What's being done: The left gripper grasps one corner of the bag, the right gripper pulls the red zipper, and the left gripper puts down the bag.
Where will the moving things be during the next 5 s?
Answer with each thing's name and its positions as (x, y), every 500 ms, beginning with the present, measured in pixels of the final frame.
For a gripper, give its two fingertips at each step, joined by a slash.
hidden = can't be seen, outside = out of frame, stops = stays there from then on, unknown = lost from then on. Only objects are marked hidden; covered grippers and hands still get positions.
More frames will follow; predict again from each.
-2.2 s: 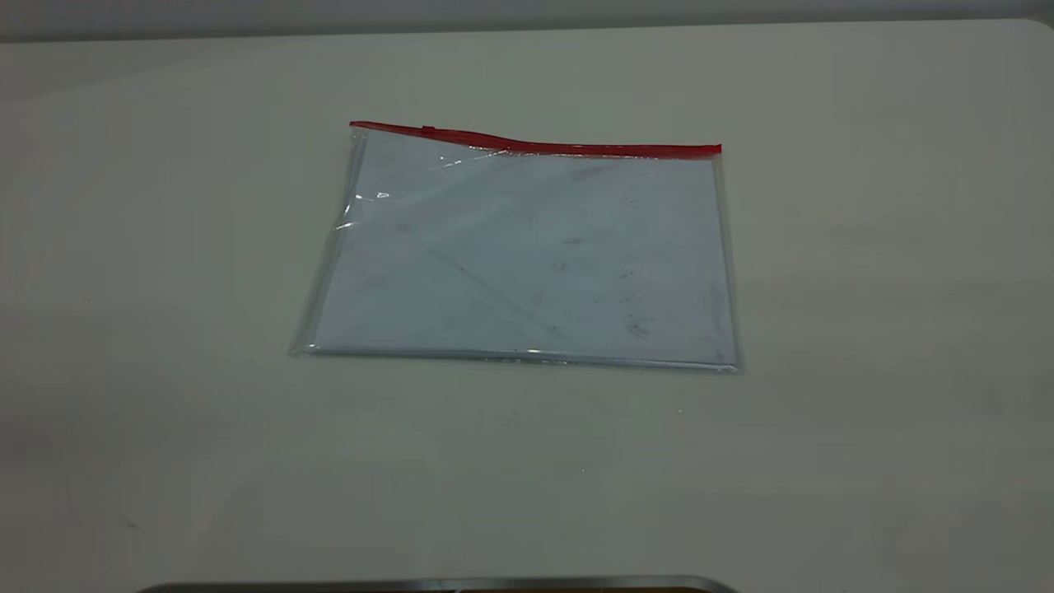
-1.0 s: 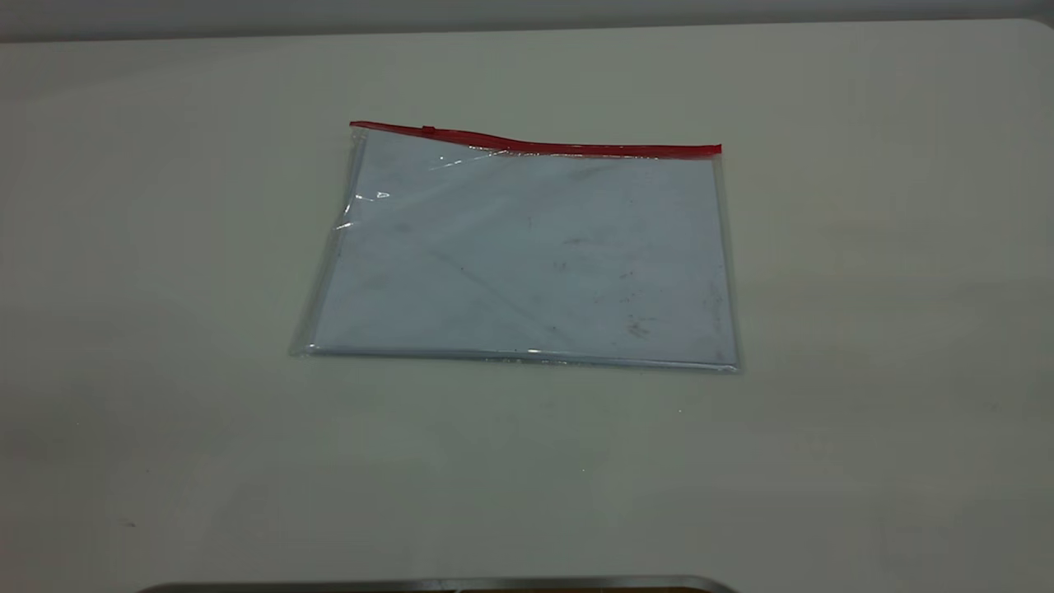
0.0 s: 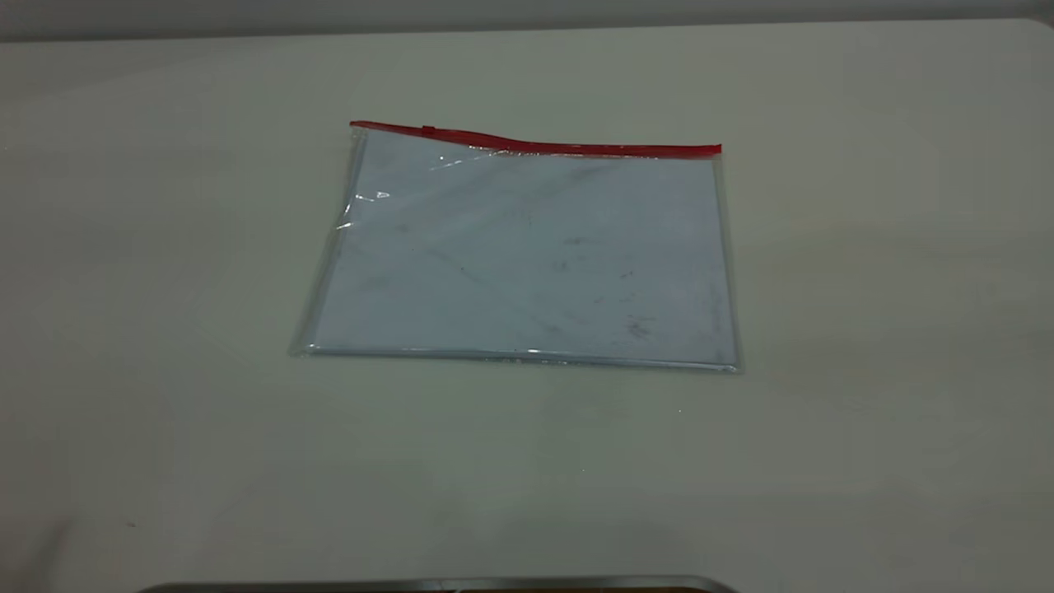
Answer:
clear document bag with red zipper: (527, 252) (527, 252) (527, 252) (527, 252) (527, 252) (527, 252) (528, 250) (538, 270) (559, 323) (585, 362) (615, 367)
robot's left gripper: outside outside (225, 19)/outside (293, 101)/(335, 83) (317, 153)/(356, 138) (341, 187)/(377, 170) (375, 182)/(399, 165) (396, 131)/(397, 132) (451, 161)/(450, 164) (530, 190)/(527, 194) (569, 168)/(566, 173)
robot's right gripper: outside outside outside outside outside outside outside outside (819, 71)/(868, 43) (651, 166)/(681, 131) (610, 171)/(641, 139)

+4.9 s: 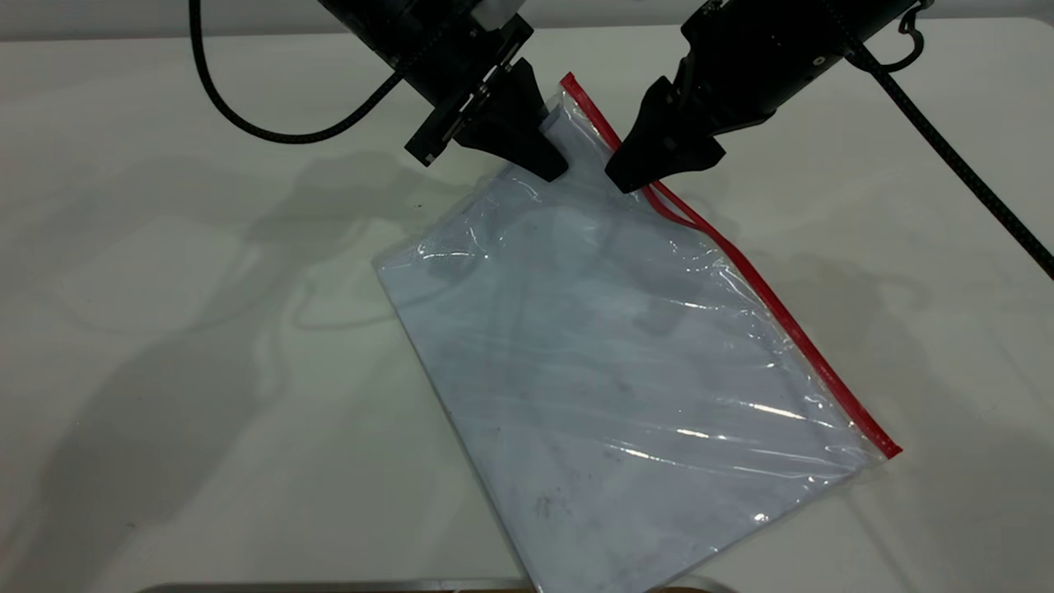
clear document bag with red zipper: (614, 367) (616, 367) (616, 367) (620, 347) (627, 301) (590, 294) (570, 310) (562, 322) stops
robot's left gripper: (568, 169)/(565, 173) (570, 168)/(567, 172) (570, 168)/(567, 172) (570, 161)/(569, 165) (528, 135)/(527, 138) (474, 136)/(473, 139) (464, 146)/(462, 155) (405, 56)/(429, 76) outside outside outside
robot's right gripper: (611, 172)/(642, 139) (616, 155)/(628, 144) (621, 150)/(623, 149) (675, 169)/(677, 168) (769, 206)/(771, 205) (860, 271)/(861, 270) (833, 243)/(852, 238) (792, 88)/(835, 76) outside outside outside

